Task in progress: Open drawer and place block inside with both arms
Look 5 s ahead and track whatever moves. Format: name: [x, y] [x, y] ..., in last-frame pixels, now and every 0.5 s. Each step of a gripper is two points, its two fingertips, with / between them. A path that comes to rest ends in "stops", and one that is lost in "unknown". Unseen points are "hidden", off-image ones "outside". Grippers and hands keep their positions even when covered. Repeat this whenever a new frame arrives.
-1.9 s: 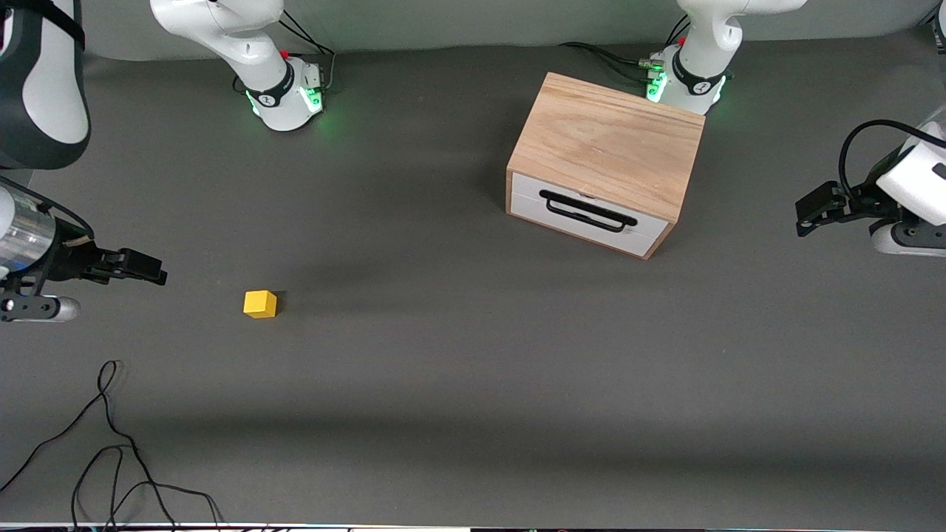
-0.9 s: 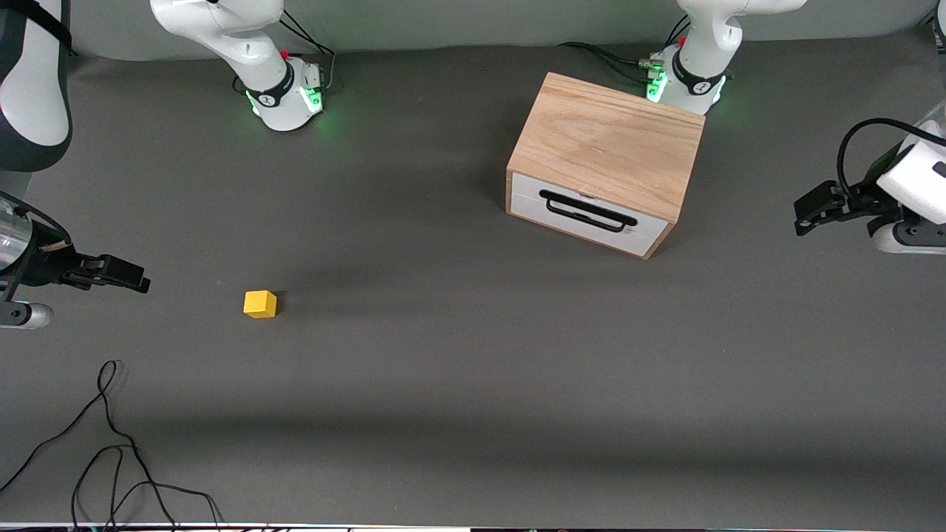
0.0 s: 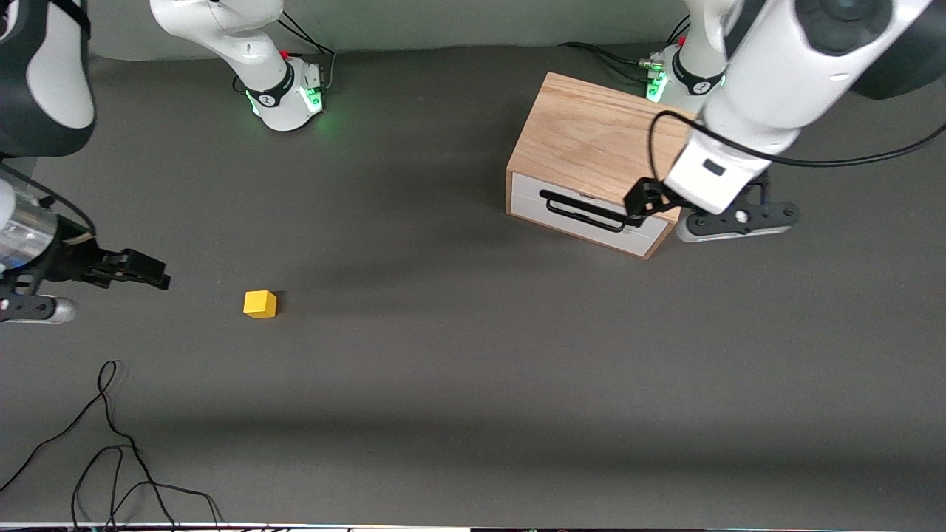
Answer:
robot's left gripper: [638, 222]/[697, 215] [619, 229]/[657, 192] [607, 221]/[626, 173] [587, 235]/[606, 190] [575, 248]/[594, 206] [575, 253]/[592, 212] [570, 256]/[587, 217] [571, 256]/[587, 218] [571, 257]/[587, 220] [568, 263]/[584, 225] [563, 273]/[579, 235]

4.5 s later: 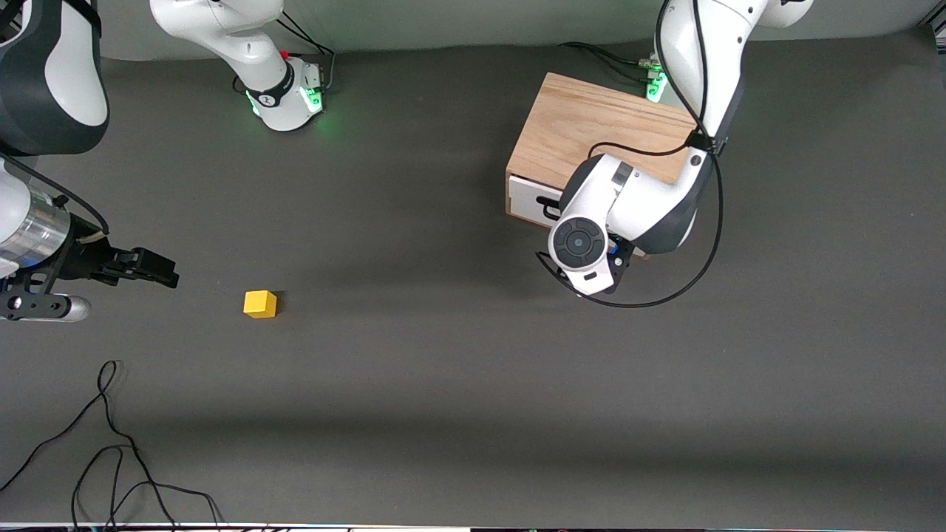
white-fronted wooden drawer: [597, 191] [594, 197] [590, 203] [586, 212] [580, 226] [576, 235] [570, 245] stops
robot's left gripper: [568, 263]/[584, 225] [563, 273]/[579, 235] [560, 281]/[576, 243] [554, 293]/[570, 255] [544, 310]/[560, 271] [537, 322]/[553, 283] [530, 331]/[546, 292] [526, 341]/[544, 302] [587, 318]/[617, 276] [698, 269]/[747, 238] [785, 223]/[845, 210]

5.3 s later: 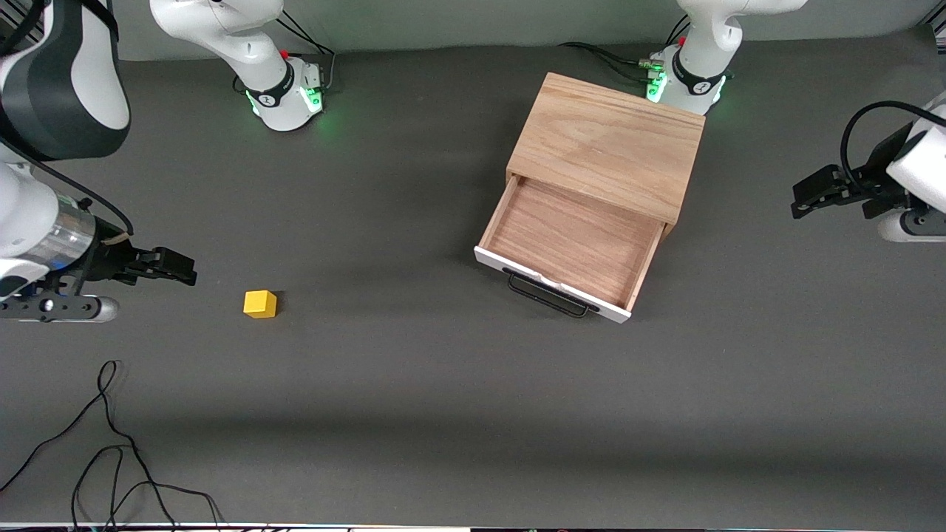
yellow block: [260, 303] [260, 303] [260, 303] [260, 303] [260, 303] [256, 304] [250, 280] [334, 245] [471, 217] [523, 222] [541, 232]
robot's right gripper: [138, 279]/[192, 280] [162, 280]/[212, 281] [196, 286]/[238, 287] [224, 293]/[263, 294] [237, 305]/[273, 305] [247, 307]/[269, 307] [239, 286]/[266, 284] [323, 247]/[354, 246] [455, 220]/[485, 222] [510, 223]/[537, 226] [527, 237]/[551, 241]

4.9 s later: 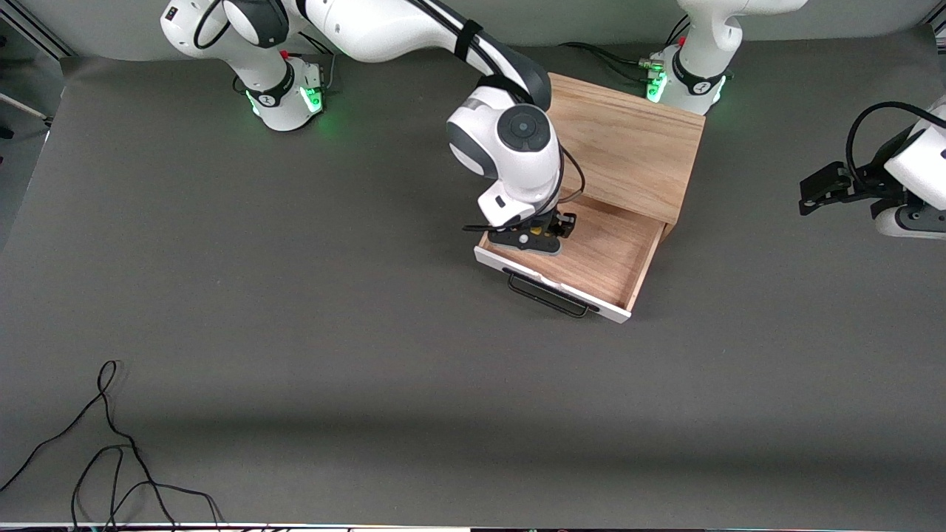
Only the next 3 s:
robot's right gripper: [527, 234]/[552, 238] [527, 236]/[551, 240] [528, 235]/[551, 240] [526, 227]/[568, 235] [494, 211]/[543, 220] [322, 264]/[376, 268] [184, 264]/[232, 268]

